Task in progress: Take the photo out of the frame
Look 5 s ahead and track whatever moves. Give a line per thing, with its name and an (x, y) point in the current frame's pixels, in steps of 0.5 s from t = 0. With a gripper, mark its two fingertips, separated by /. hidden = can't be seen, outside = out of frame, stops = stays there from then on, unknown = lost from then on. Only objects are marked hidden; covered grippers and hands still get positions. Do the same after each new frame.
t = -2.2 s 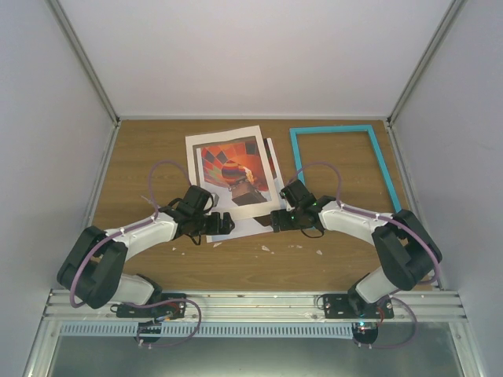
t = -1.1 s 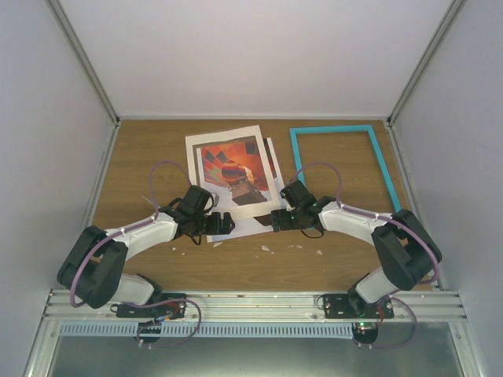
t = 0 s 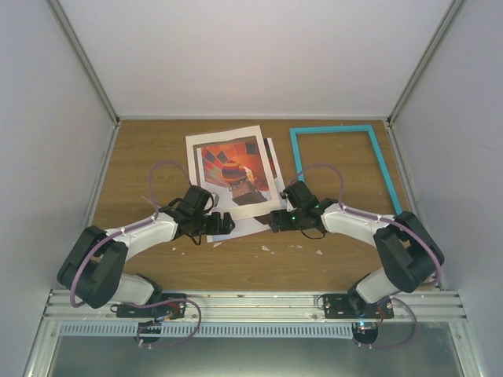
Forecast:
robot's right gripper: (269, 224)/(291, 222) (273, 220)/(292, 222) (276, 212)/(295, 214) (278, 218)/(298, 219) (274, 222)/(295, 222) (269, 223)/(288, 224) (269, 228)/(290, 228) stops

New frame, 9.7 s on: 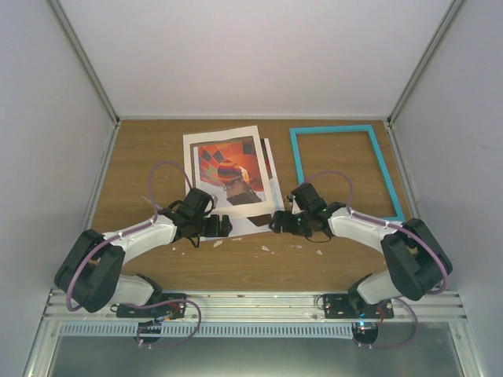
robot's right gripper: (270, 226)/(291, 229) (271, 226)/(291, 229) (273, 225)/(291, 228) (273, 226)/(290, 228) (273, 225)/(289, 228) (276, 224)/(288, 228) (278, 222)/(288, 226) (283, 221)/(290, 224) (284, 221)/(288, 222) (279, 216)/(284, 217) (275, 201)/(280, 203)

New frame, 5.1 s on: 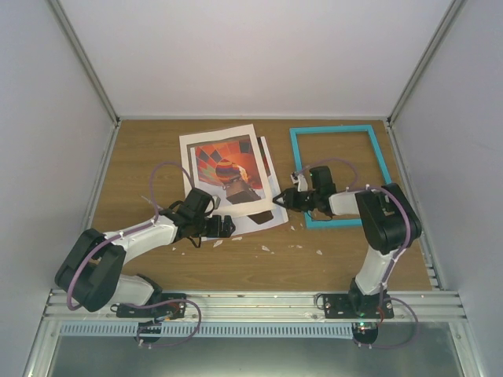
hot-air balloon photo: (237, 187) (236, 187) (238, 185) (247, 181) (272, 169) (293, 147) (280, 151) (250, 171) (232, 187) (234, 189) (236, 191)
robot's left gripper: (211, 229)/(235, 229) (211, 229)/(235, 229) (211, 230)/(235, 231) (205, 228)/(230, 227) (200, 219)/(224, 215) (187, 206)/(210, 199) (172, 196)/(196, 188) (157, 188)/(184, 180) (158, 189)/(185, 181) (161, 190)/(188, 182) (149, 182)/(177, 177)
robot's right gripper: (274, 200)/(278, 202) (271, 187)/(274, 189) (272, 187)/(272, 187) (280, 181)/(280, 181) (297, 164)/(297, 164) (311, 138)/(311, 138) (277, 121)/(277, 121) (254, 149)/(254, 149) (263, 187)/(263, 187) (268, 190)/(276, 194) (314, 158)/(341, 163)

